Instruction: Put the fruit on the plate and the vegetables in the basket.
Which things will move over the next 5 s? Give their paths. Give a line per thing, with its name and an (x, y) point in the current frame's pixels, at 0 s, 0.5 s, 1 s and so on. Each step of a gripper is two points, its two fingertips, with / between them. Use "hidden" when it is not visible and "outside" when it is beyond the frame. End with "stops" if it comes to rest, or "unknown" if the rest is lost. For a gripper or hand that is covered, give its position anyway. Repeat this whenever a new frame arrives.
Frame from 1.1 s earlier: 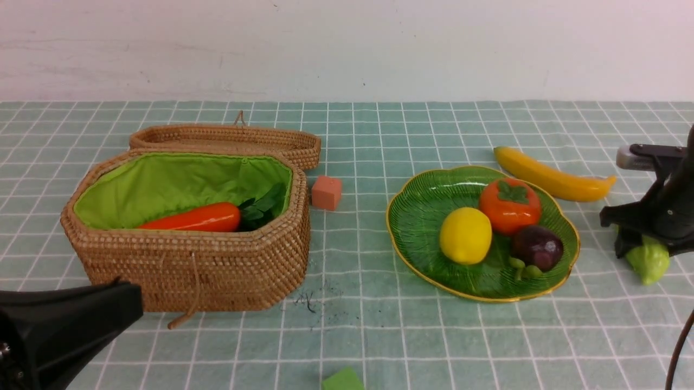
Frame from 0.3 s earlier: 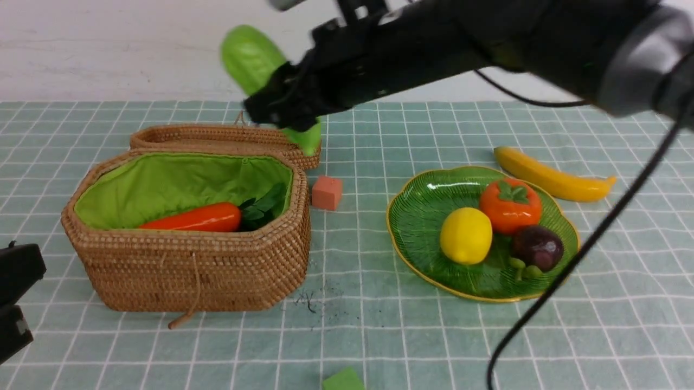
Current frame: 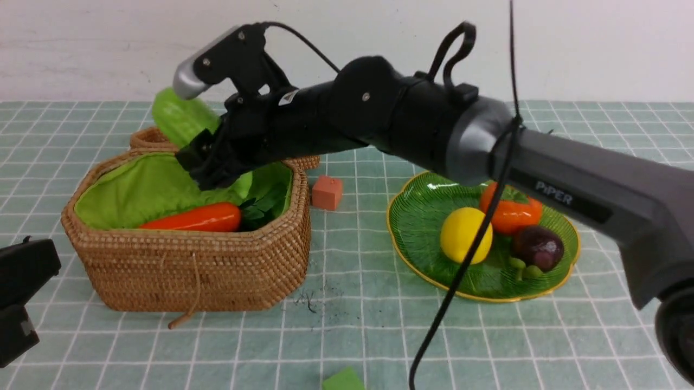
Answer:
green cucumber: (203, 141) (203, 231) stops
yellow banana: (553, 179) (553, 179) (553, 179) (557, 170) (561, 160) (528, 174) (439, 220) (440, 238) stops
robot's left gripper: (44, 251)/(44, 251) (104, 231)/(104, 231) (112, 245)/(112, 245) (106, 248)/(106, 248) (92, 256)/(92, 256) (88, 257)/(89, 258) (90, 259)/(90, 260) (88, 256)/(88, 256) (118, 337)/(118, 337) (126, 340)/(126, 340) (126, 341)/(126, 341)
robot's right gripper: (184, 154)/(215, 127) (394, 119)/(417, 103) (597, 171)/(609, 162) (562, 200)/(580, 176) (568, 208)/(580, 196) (471, 199)/(492, 198) (408, 202)/(436, 211) (413, 179)/(449, 187) (577, 221)/(577, 221) outside outside

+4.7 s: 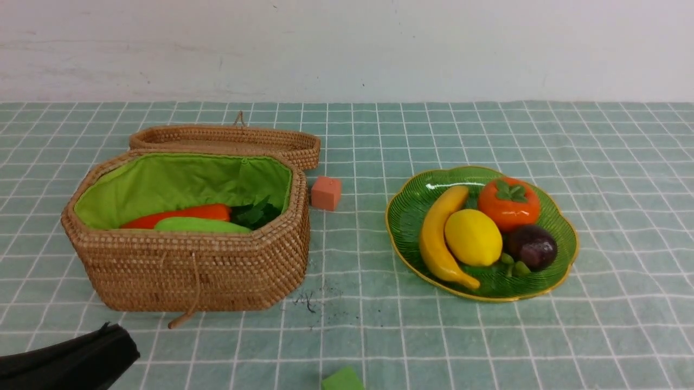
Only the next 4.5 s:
robot's left gripper: (126, 341)/(126, 341) (126, 341)/(126, 341) (125, 341)/(126, 341) (116, 336)/(117, 338) (105, 333)/(108, 335) (33, 305)/(33, 305) outside outside stops

